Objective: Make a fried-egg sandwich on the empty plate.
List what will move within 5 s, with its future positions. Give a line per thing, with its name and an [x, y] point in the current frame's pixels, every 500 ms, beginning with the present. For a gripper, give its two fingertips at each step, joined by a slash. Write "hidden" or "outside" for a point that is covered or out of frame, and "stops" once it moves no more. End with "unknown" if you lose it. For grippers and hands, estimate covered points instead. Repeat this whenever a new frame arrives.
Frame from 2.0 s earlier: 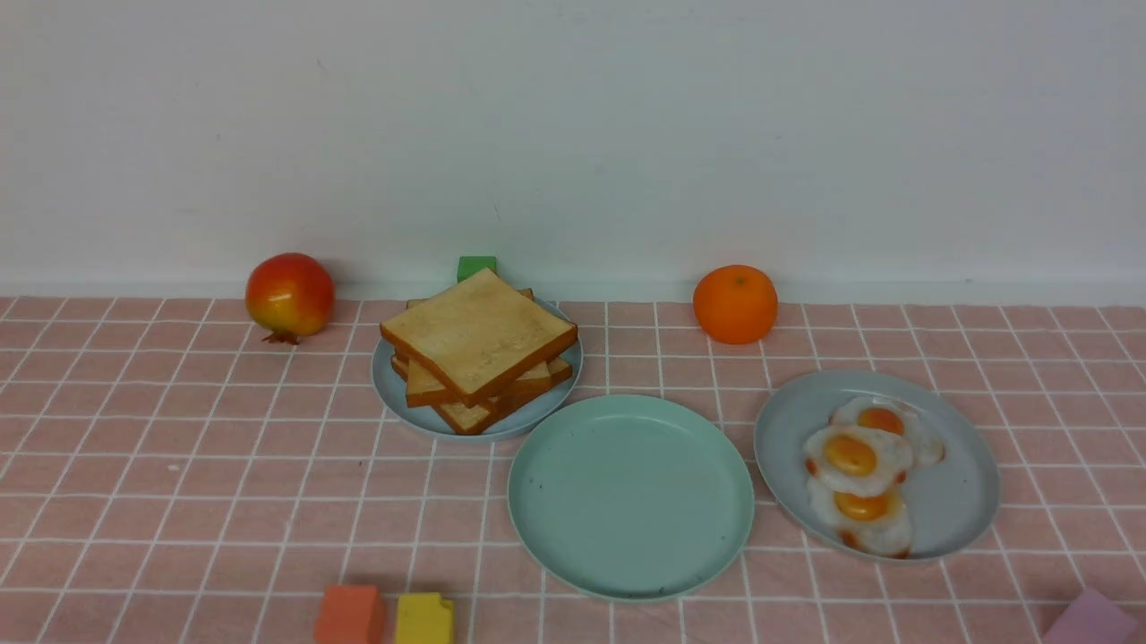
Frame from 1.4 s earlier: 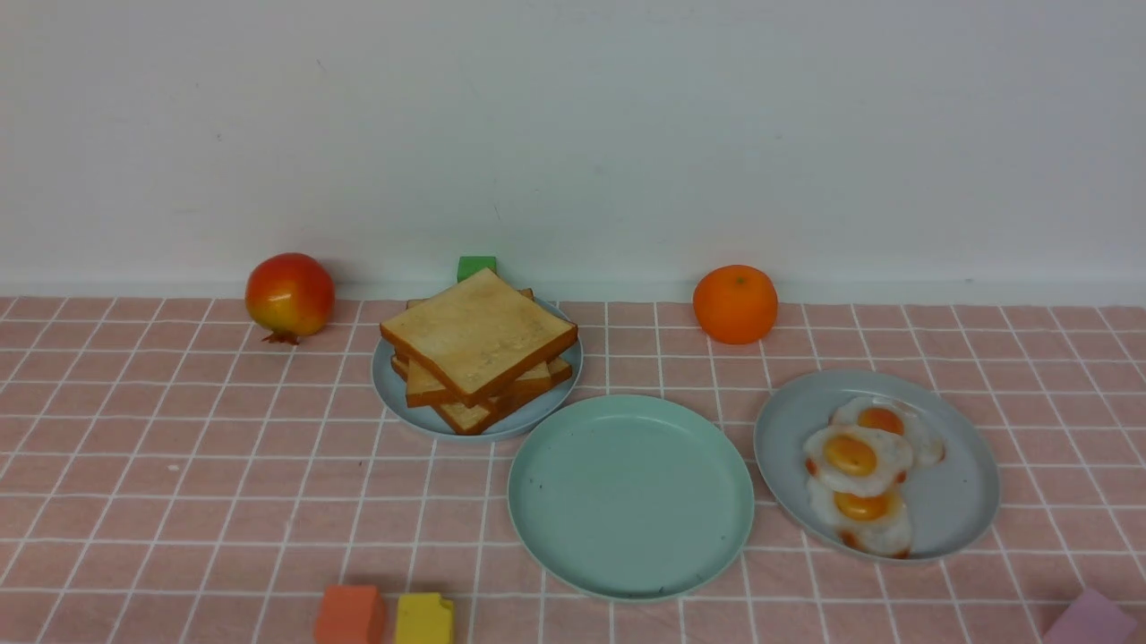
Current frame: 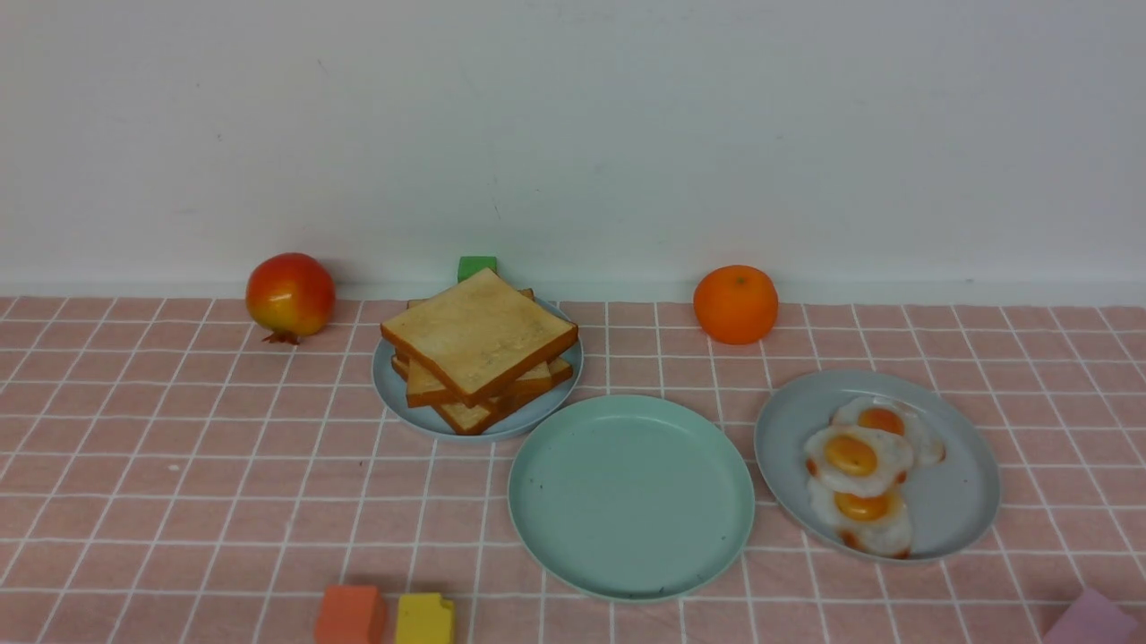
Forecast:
toast slice: [478, 333] [478, 333] [478, 333] [478, 333] [478, 333] [478, 333] [478, 333] [478, 333] [478, 333] [524, 375] [582, 428]
robot's left gripper: outside outside outside outside [149, 364]/[186, 344] [310, 361]/[338, 342] [341, 318]/[377, 290] [374, 339]/[407, 308] [393, 343]/[418, 314] [405, 324]/[411, 318] [412, 230]/[418, 224]

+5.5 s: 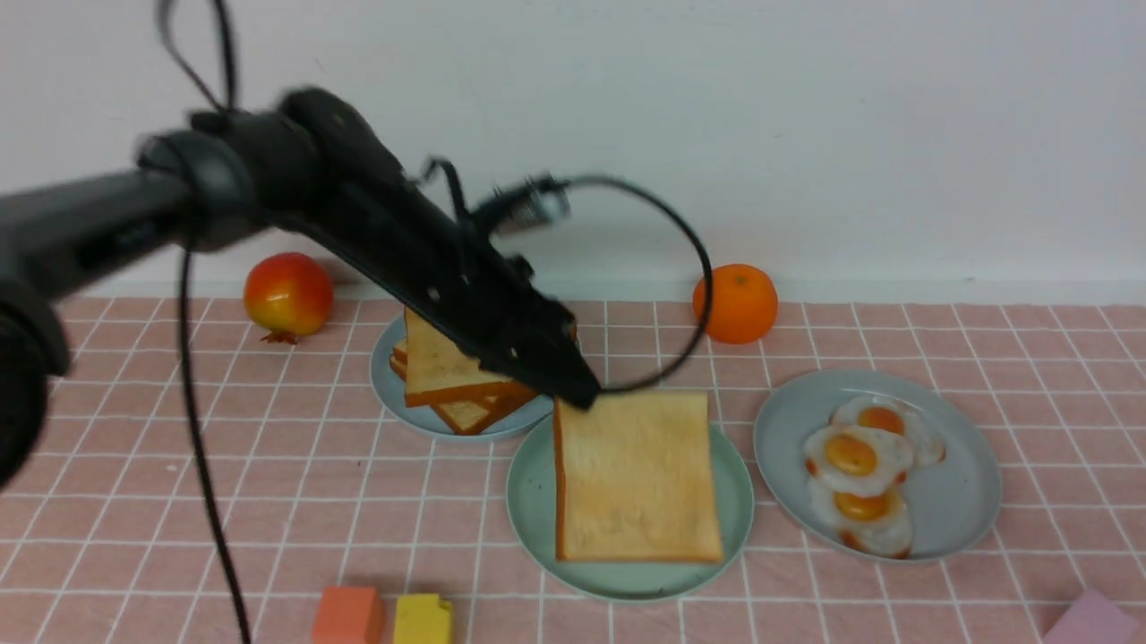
toast slice: [636, 478] [631, 489] [629, 499] stops
fried egg: [858, 460] [858, 460] [858, 460] [858, 460] [858, 460] [858, 460] [855, 457] [854, 442] [818, 430] [694, 460] [634, 474]
robot's left gripper: [584, 398]/[591, 398] [581, 422]/[593, 424] [546, 366]/[601, 373] [480, 275]/[526, 289] [410, 371]/[443, 399] [504, 346]/[531, 367] [504, 349]/[531, 370] [498, 355]/[525, 378] [493, 356]/[521, 379] stops
robot's right gripper: outside outside outside [1043, 488]/[1111, 518] [947, 437]/[993, 478] [906, 442]/[939, 483] [881, 436]/[903, 479] [888, 457]/[893, 466] [891, 386]/[895, 395] [671, 428]/[678, 435] [657, 447]/[680, 465]

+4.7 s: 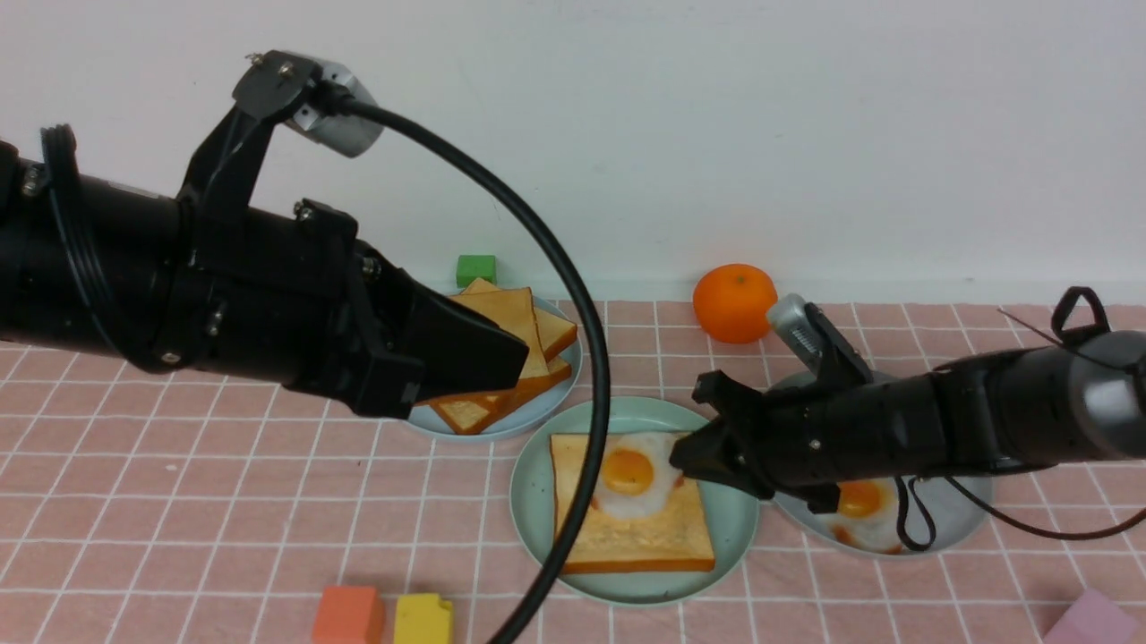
toast slice: [475, 347] [475, 347] [475, 347] [475, 347] [478, 346] [526, 367] [634, 420] [650, 452] stops
robot's left gripper: [489, 345]/[517, 367] [490, 350]/[519, 371] [334, 352]/[372, 333] [372, 388]/[412, 364] [404, 402]/[441, 376] [426, 388]/[437, 381] [557, 457]/[568, 451] [588, 501]/[600, 495] [570, 525]/[616, 504] [461, 506]/[535, 500] [403, 483]/[405, 483]
robot's right gripper: [670, 457]/[677, 463] [656, 399]/[699, 423] [829, 382]/[897, 372] [851, 430]/[924, 406] [845, 440]/[917, 415] [851, 449]/[924, 426] [898, 424]/[974, 402] [906, 431]/[983, 406] [908, 436]/[984, 411] [988, 412]/[1007, 406] outside

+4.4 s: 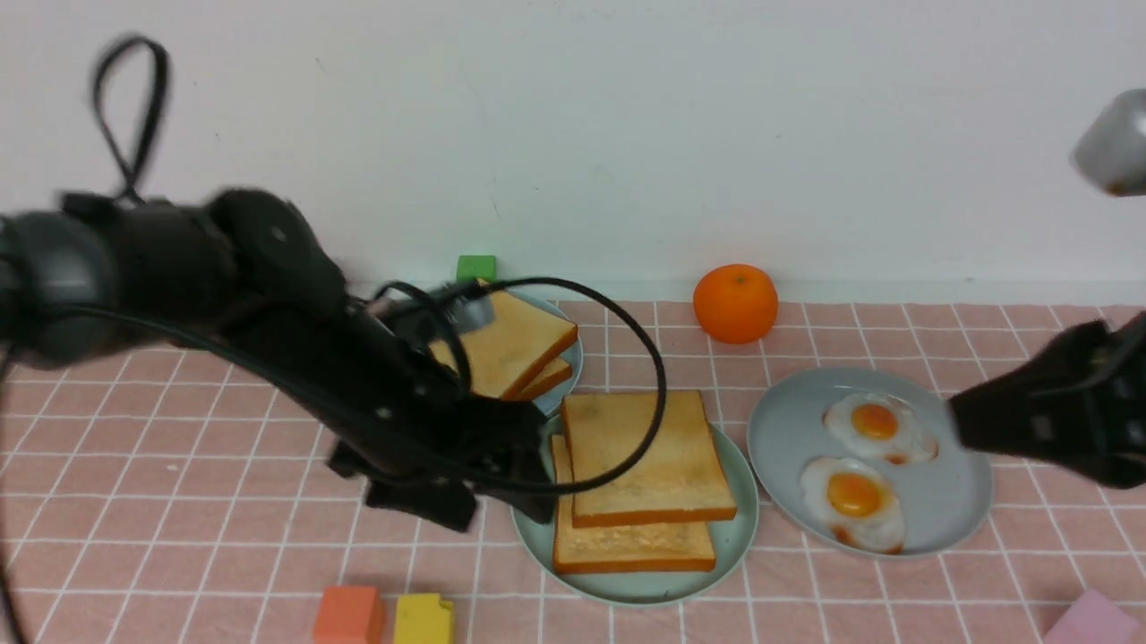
robot's left gripper: [484, 524]/[559, 513] [430, 460]/[432, 461] outside outside outside outside outside stops
robot's right gripper: [946, 422]/[988, 408] outside outside outside outside outside outside outside outside outside outside

